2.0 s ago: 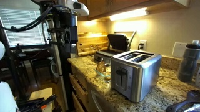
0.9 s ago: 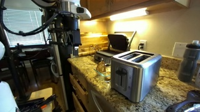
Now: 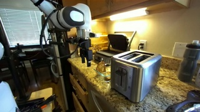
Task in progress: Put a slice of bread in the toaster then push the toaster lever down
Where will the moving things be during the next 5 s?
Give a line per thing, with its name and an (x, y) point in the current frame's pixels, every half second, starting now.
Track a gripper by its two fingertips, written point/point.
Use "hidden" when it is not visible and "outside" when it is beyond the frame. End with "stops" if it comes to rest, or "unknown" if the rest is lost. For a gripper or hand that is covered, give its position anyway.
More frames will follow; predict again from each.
slice of bread: (101, 68) (101, 68) (101, 68) (101, 68) (101, 68) (101, 68) (101, 68) (101, 68) (102, 68) (103, 66) (106, 61)
gripper: (89, 66)/(84, 63) (89, 66)/(84, 63) (91, 65)/(86, 62) (99, 65)/(93, 62) (103, 65)/(97, 62) (104, 63)/(98, 60) (103, 65)/(98, 63) (103, 65)/(101, 64) (103, 65)/(102, 65) (104, 64)/(103, 64) (107, 59)/(107, 59)

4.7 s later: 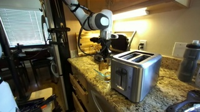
slice of bread: (104, 64) (108, 58) (115, 52) (122, 45) (128, 44) (134, 44) (135, 46) (132, 47) (131, 52) (130, 58) (130, 63)
gripper: (105, 62)/(105, 62) (110, 56)/(109, 56) (116, 50)/(115, 49) (123, 42)/(122, 42) (130, 38)/(129, 38) (137, 39)/(136, 39) (137, 42)/(135, 42) (133, 43)/(132, 42) (134, 43)/(128, 43) (136, 40)/(124, 40) (136, 40)/(124, 40)

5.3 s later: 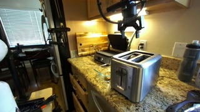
gripper: (137, 38)/(124, 38) (143, 26)/(129, 28) (140, 17)/(125, 21) (131, 24)/(117, 26) (125, 38)/(113, 38) (125, 40)/(113, 40) (125, 40)/(113, 40) (127, 40)/(114, 39) (124, 41)/(112, 40) (119, 43)/(108, 42) (119, 49)/(109, 46)

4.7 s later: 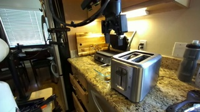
black toaster lever: (121, 73) (121, 73) (121, 73) (121, 73) (121, 73) (121, 73) (121, 74) (121, 77) (120, 82) (122, 83) (122, 83)
gripper: (120, 45)/(108, 43) (119, 52)/(110, 49) (119, 56)/(115, 55) (116, 60)/(116, 60) (118, 63)/(117, 63) (117, 70)/(117, 70) (120, 73)/(119, 73) (119, 77)/(119, 76) (117, 81)/(116, 81) (118, 83)/(118, 82) (118, 80)/(118, 80)

